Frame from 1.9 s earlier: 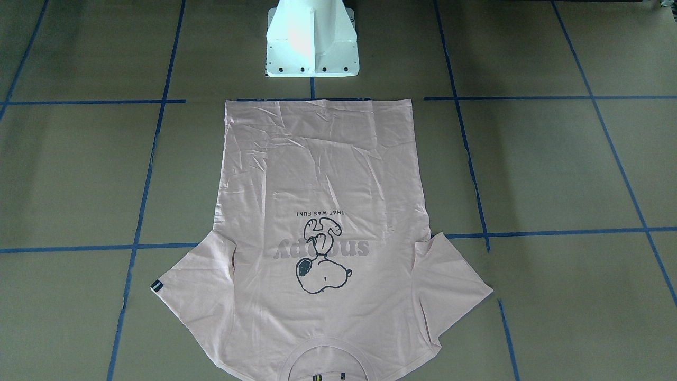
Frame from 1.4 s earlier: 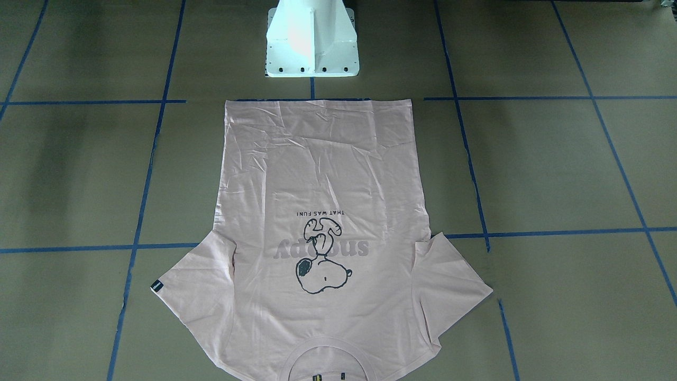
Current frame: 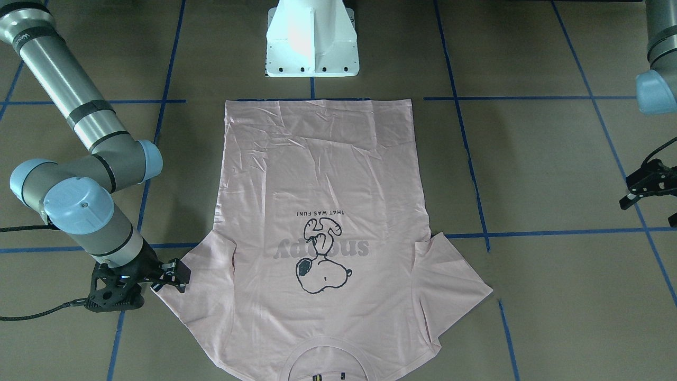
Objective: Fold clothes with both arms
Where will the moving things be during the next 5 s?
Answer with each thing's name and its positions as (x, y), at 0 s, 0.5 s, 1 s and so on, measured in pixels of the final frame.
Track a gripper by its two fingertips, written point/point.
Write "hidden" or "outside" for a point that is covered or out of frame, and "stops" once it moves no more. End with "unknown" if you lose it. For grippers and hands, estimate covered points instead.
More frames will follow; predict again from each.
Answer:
robot's left gripper: (669, 224)/(624, 208) (669, 225)/(624, 208) (670, 225)/(624, 209) (669, 226)/(624, 209) (670, 227)/(624, 210) (669, 227)/(624, 210) (662, 234)/(616, 217) (578, 261)/(535, 254) (530, 284)/(492, 285) (508, 290)/(472, 293) (504, 294)/(474, 296)
robot's right gripper: (183, 290)/(142, 294) (179, 293)/(148, 295) (176, 293)/(161, 295) (183, 291)/(182, 291) (236, 287)/(235, 287) (273, 294)/(272, 294) (289, 289)/(265, 294) (271, 243)/(227, 247) (235, 222)/(191, 225) (222, 220)/(178, 224) (220, 221)/(176, 225)

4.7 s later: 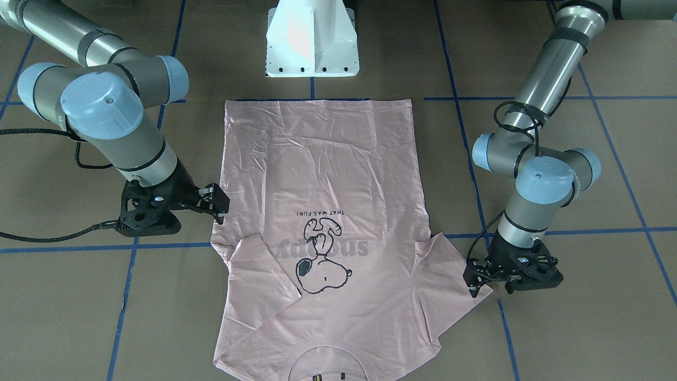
robot's left gripper: (507, 292)/(472, 295) (499, 296)/(476, 298) (485, 298)/(484, 298) (452, 286)/(451, 286) (382, 300)/(382, 300) (371, 299)/(358, 302) (376, 262)/(339, 266) (430, 191)/(395, 189) (473, 138)/(438, 131) stops
robot's right gripper: (221, 221)/(177, 224) (220, 222)/(176, 225) (220, 223)/(175, 225) (219, 223)/(175, 226) (216, 223)/(172, 226) (214, 222)/(170, 226) (206, 207)/(163, 210) (219, 143)/(183, 143) (256, 99)/(223, 99) (254, 103)/(222, 102) (251, 108)/(219, 106)

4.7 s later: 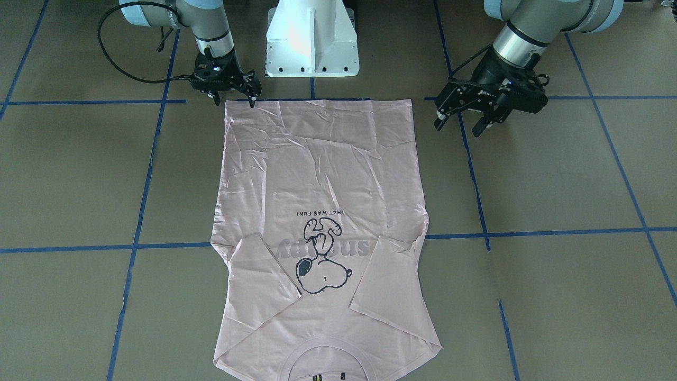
robot's left gripper: (472, 135)/(437, 129) (472, 136)/(436, 129) (472, 137)/(437, 130) (471, 139)/(436, 132) (471, 140)/(436, 134) (462, 132)/(430, 133) (425, 106)/(398, 116) (410, 100)/(385, 111) (412, 102)/(388, 114) stops
robot's right gripper: (253, 106)/(221, 105) (250, 109)/(218, 107) (247, 111)/(221, 109) (240, 112)/(229, 111) (236, 111)/(236, 111) (241, 106)/(241, 106) stops

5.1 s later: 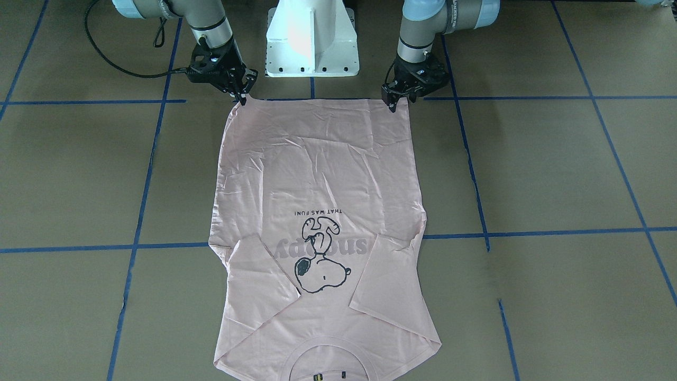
pink Snoopy T-shirt: (320, 249) (320, 248) (320, 244) (318, 199) (316, 154) (320, 173) (324, 200) (325, 212) (325, 218) stops
robot's left gripper: (412, 102)/(391, 112) (405, 106)/(397, 110) (400, 99)/(400, 99) (399, 63)/(398, 63) (393, 13)/(392, 13) (407, 58)/(407, 58) (426, 141)/(425, 141) (457, 225)/(457, 225) (452, 242)/(452, 242) (446, 242)/(445, 242) (440, 239)/(438, 240)
robot's right gripper: (244, 104)/(243, 104) (244, 104)/(243, 104) (244, 100)/(243, 100) (234, 72)/(233, 72) (219, 34)/(219, 34) (226, 92)/(226, 92) (219, 175)/(219, 175) (206, 244)/(205, 245) (214, 269)/(213, 270) (222, 268)/(221, 268) (233, 265)/(214, 267)

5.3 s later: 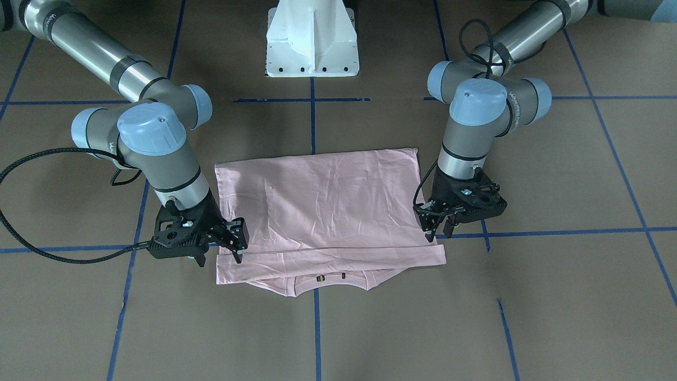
pink Snoopy T-shirt: (326, 220) (326, 220) (326, 220) (326, 220) (326, 220) (326, 220) (326, 220) (326, 220) (324, 219) (297, 193) (269, 168)
robot's left gripper: (444, 237)/(431, 240) (443, 215)/(407, 221) (441, 201)/(402, 206) (436, 196)/(398, 202) (436, 191)/(398, 196) (434, 188)/(396, 193) (432, 183)/(394, 187) stops
robot's right gripper: (239, 261)/(206, 265) (231, 218)/(190, 221) (232, 173)/(197, 168) (240, 163)/(206, 158) (239, 166)/(205, 161) (241, 170)/(207, 165) (239, 172)/(209, 168) (228, 174)/(214, 173) (220, 172)/(219, 172) (199, 150)/(199, 150) (192, 91)/(192, 91)

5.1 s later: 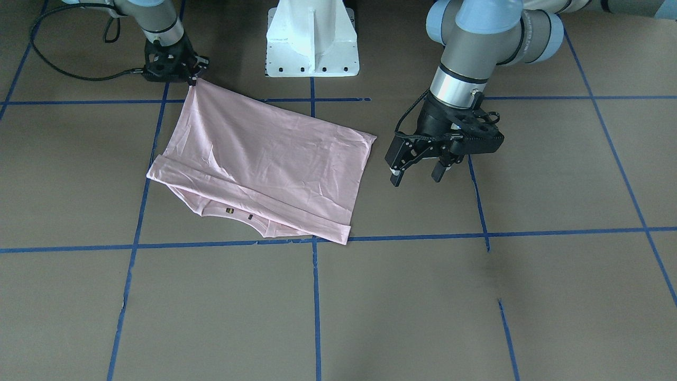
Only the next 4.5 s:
pink Snoopy T-shirt: (266, 165) (263, 162) (261, 158) (259, 156) (259, 156) (259, 156) (259, 156) (262, 157) (281, 166) (295, 174)
robot's left gripper: (433, 181)/(395, 184) (424, 175)/(386, 178) (396, 152)/(363, 160) (377, 130)/(350, 145) (377, 129)/(351, 144) (377, 131)/(353, 145) (373, 135)/(358, 144) (365, 139)/(365, 139) (383, 160)/(382, 161) (401, 207)/(400, 207)
robot's right gripper: (194, 84)/(194, 84) (211, 60)/(202, 60) (241, 68)/(211, 68) (228, 98)/(195, 100) (225, 108)/(191, 109) stops

